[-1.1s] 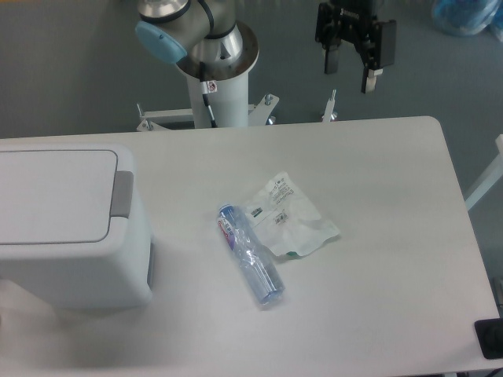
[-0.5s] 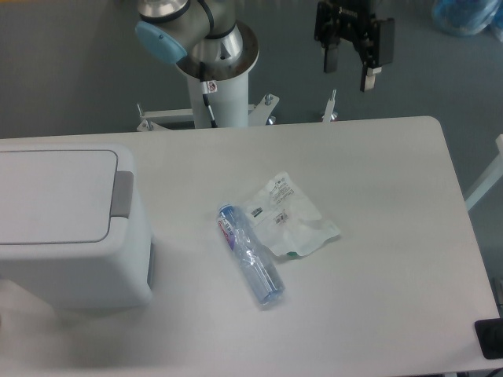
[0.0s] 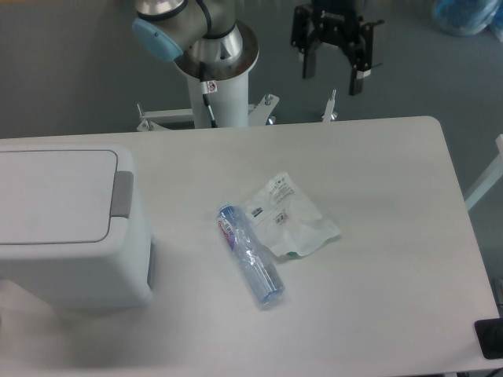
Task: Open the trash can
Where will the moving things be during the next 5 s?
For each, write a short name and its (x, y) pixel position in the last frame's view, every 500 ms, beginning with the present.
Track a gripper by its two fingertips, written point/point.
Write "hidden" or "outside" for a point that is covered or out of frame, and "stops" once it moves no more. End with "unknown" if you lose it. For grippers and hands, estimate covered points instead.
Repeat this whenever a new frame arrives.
gripper: (355, 91)/(311, 78) (311, 117)/(260, 106) (258, 148)/(202, 136) (223, 168)/(166, 156) (200, 187)/(140, 177) (196, 196)/(138, 185) (195, 198)/(138, 188) (193, 200)/(136, 189) stops

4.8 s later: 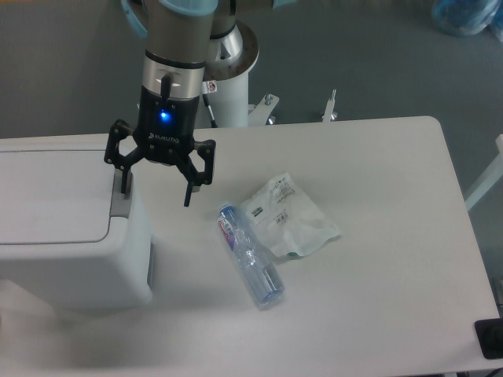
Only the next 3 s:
white trash can lid: (54, 196) (54, 196) (54, 196) (36, 179) (9, 173) hidden hidden
gripper: (194, 203)/(137, 192) (194, 204)/(138, 193) (194, 204)/(138, 194) (194, 205)/(138, 194) (194, 206)/(138, 195) (191, 205)/(130, 192) (265, 195)/(201, 190)

